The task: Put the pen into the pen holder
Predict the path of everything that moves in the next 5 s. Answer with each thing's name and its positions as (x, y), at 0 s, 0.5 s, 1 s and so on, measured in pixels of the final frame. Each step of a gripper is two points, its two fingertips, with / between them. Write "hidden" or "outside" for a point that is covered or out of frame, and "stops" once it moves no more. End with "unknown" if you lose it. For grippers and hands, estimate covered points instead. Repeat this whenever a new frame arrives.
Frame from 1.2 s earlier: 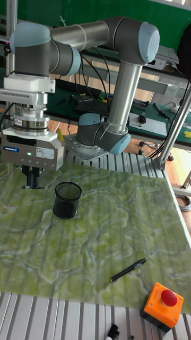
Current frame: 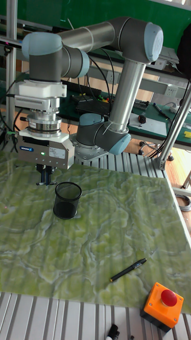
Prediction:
black pen with silver tip: (47, 184) (43, 183) (44, 183) (60, 182) (66, 184) (72, 185) (70, 188) (69, 191) (69, 193) (69, 196) (69, 198)
robot gripper: (43, 184)/(48, 185) (39, 184)/(44, 185) (41, 184)/(46, 184) (57, 183)/(62, 183) (63, 184)/(68, 185) (69, 186)/(74, 186) (67, 190)/(73, 190) (66, 193)/(72, 194) (66, 196)/(72, 196) (66, 198)/(72, 199) (67, 201)/(72, 201)

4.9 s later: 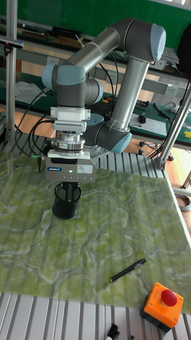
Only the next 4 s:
black pen with silver tip: (69, 198) (69, 198) (68, 198) (67, 198) (67, 200) (66, 201) stops
robot gripper: (67, 201)/(72, 201) (66, 199)/(72, 199) (65, 196)/(71, 197) (64, 194)/(71, 195) (63, 194)/(73, 195) (62, 194)/(75, 195) (62, 195)/(78, 196) (66, 197)/(84, 199) (70, 199)/(90, 202)

